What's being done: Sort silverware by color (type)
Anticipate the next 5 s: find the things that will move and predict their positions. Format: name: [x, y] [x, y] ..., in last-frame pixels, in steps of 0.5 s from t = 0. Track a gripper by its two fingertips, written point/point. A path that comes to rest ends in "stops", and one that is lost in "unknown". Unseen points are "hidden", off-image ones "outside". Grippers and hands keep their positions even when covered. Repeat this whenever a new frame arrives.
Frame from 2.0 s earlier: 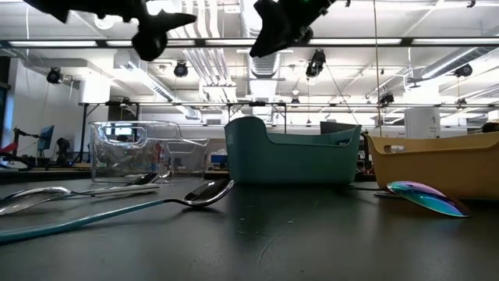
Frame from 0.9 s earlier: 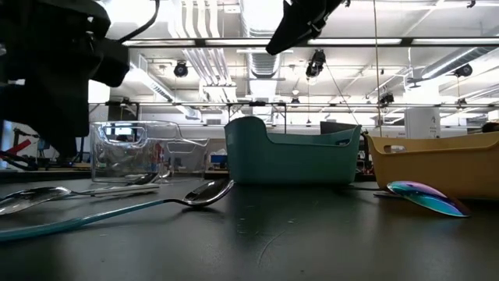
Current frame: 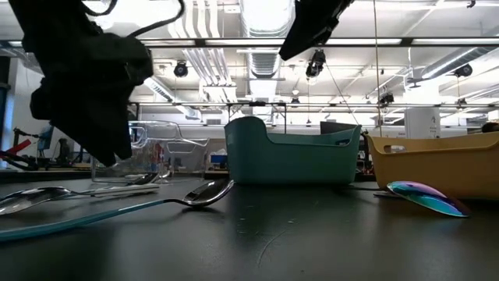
teal-handled spoon: [109, 188] [109, 188] [109, 188] [108, 188] [105, 187] [120, 164] [176, 73] [193, 26] [197, 31] [201, 39] [214, 36]
left gripper: [109, 166]/[126, 159] [103, 173]/[121, 174] [100, 179]/[118, 181] [104, 188]/[122, 187] [102, 189]/[113, 188] [119, 168]/[125, 167] [178, 75]/[183, 74] [206, 22]/[210, 19] [210, 28]/[214, 25] [213, 39]/[218, 36] [231, 34]/[235, 30]
right gripper: [279, 55]/[284, 61] [282, 56]/[286, 62] [281, 59]/[286, 66] [281, 59]/[286, 66] [279, 60]/[285, 66] [275, 59]/[281, 66] [254, 43]/[261, 54] [245, 11]/[250, 25] [246, 3]/[251, 17] [246, 3]/[252, 19] [245, 7]/[249, 20]

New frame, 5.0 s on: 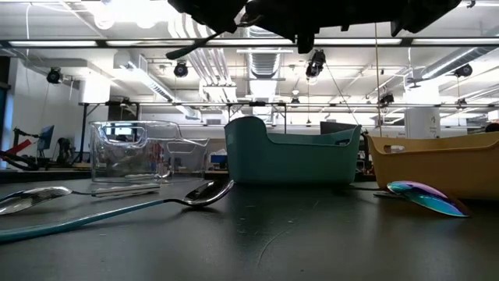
teal-handled spoon: [214, 36] [219, 34] [236, 57] [249, 71] [256, 72] [264, 73] [269, 73] [271, 69] [273, 61] [270, 49] [266, 34]
left gripper: [231, 34]/[235, 30] [227, 34]/[239, 31] [203, 32]/[228, 32] [195, 33]/[225, 33] [213, 39]/[233, 33] [230, 45]/[240, 33] [247, 55]/[253, 41] [263, 72]/[272, 60] [276, 68]/[281, 61] [276, 52]/[278, 48] [273, 38]/[274, 34]
right gripper: [245, 7]/[249, 20] [243, 19]/[243, 24] [252, 30]/[253, 43] [257, 38]/[261, 54] [260, 39]/[265, 51] [262, 40]/[269, 48] [265, 40]/[272, 45] [267, 37]/[274, 41] [264, 31]/[275, 32] outside outside

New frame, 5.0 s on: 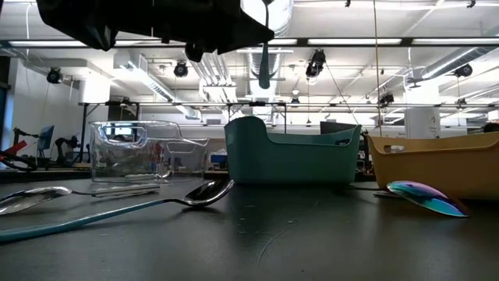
teal-handled spoon: [266, 33] [268, 15] [270, 4] [272, 1] [273, 2] [291, 5] [340, 45] [376, 77] [412, 108] [446, 138] [446, 147]
left gripper: [273, 37]/[274, 33] [274, 18]/[275, 14] [274, 5]/[276, 2] [276, 2]/[278, 0] [275, 4]/[278, 0] [251, 10]/[262, 1] [186, 2]/[193, 0] [175, 1]/[182, 0] [163, 0]/[170, 0] [152, 0]/[160, 0] [152, 0]/[160, 0]
right gripper: outside outside [269, 0]/[272, 0] [269, 0]/[272, 0] [270, 0]/[273, 0] [283, 2]/[286, 3] [323, 39]/[326, 45] [360, 75]/[364, 79] [397, 111]/[403, 113] [431, 145]/[438, 146] [431, 156]/[438, 156]

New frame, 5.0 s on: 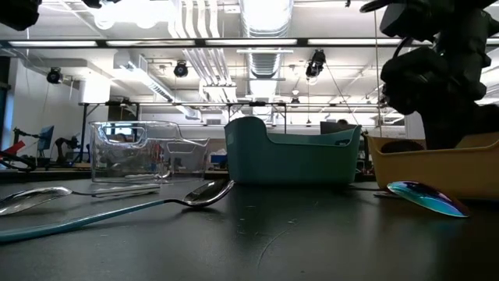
left gripper: [152, 0]/[160, 0] [152, 0]/[160, 0] [152, 0]/[160, 0] [152, 0]/[160, 0] [153, 0]/[160, 0] [158, 11]/[162, 10] [161, 65]/[168, 60] [130, 105]/[140, 99] [98, 146]/[112, 138] [99, 164]/[115, 159] [107, 177]/[126, 176]
right gripper: [431, 155]/[438, 156] [426, 159]/[434, 160] [423, 161]/[434, 162] [416, 157]/[427, 157] [405, 130]/[412, 132] [344, 76]/[351, 83] [323, 61]/[328, 67] [318, 60]/[323, 67] [313, 60]/[318, 66] stops

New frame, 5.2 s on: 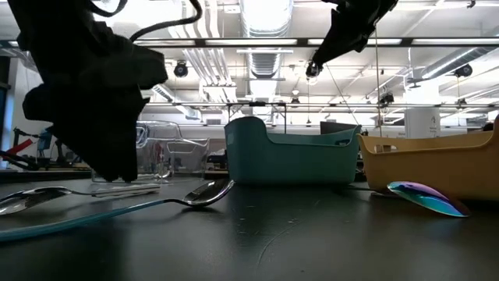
silver spoon with white handle: [76, 196] [76, 195] [76, 194] [92, 142] [108, 90] [123, 38] [137, 45] [142, 45] [145, 43] [172, 42] [210, 26]
left gripper: [111, 182]/[130, 183] [113, 191]/[129, 192] [123, 197]/[129, 195] [135, 148]/[142, 144] [148, 98]/[154, 93] [160, 48]/[166, 42] [164, 54]/[171, 49] [167, 55]/[175, 49] [169, 55]/[177, 48] outside outside
right gripper: [312, 60]/[317, 66] [313, 61]/[318, 67] [314, 64]/[319, 69] [291, 53]/[297, 60] [268, 42]/[276, 51] [245, 31]/[254, 41] [211, 42]/[217, 59] [203, 49]/[207, 64] [201, 55]/[205, 67] [224, 55]/[228, 65] [254, 44]/[259, 53]

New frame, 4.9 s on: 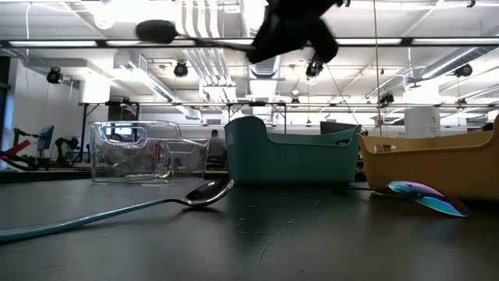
silver spoon with white handle: [200, 41] hidden hidden hidden hidden hidden hidden [190, 31] [182, 74] [172, 106] [168, 123]
left gripper: outside outside outside outside outside outside outside [195, 37]/[197, 32] [183, 83]/[186, 78] [173, 115]/[177, 110] [168, 131]/[174, 127]
right gripper: [246, 53]/[252, 62] outside outside [279, 0]/[284, 2] [279, 0]/[284, 2] [267, 0]/[271, 1] [248, 0]/[251, 2] [250, 0]/[253, 7] [266, 7]/[269, 15] [279, 15]/[281, 23] [283, 19]/[285, 26]

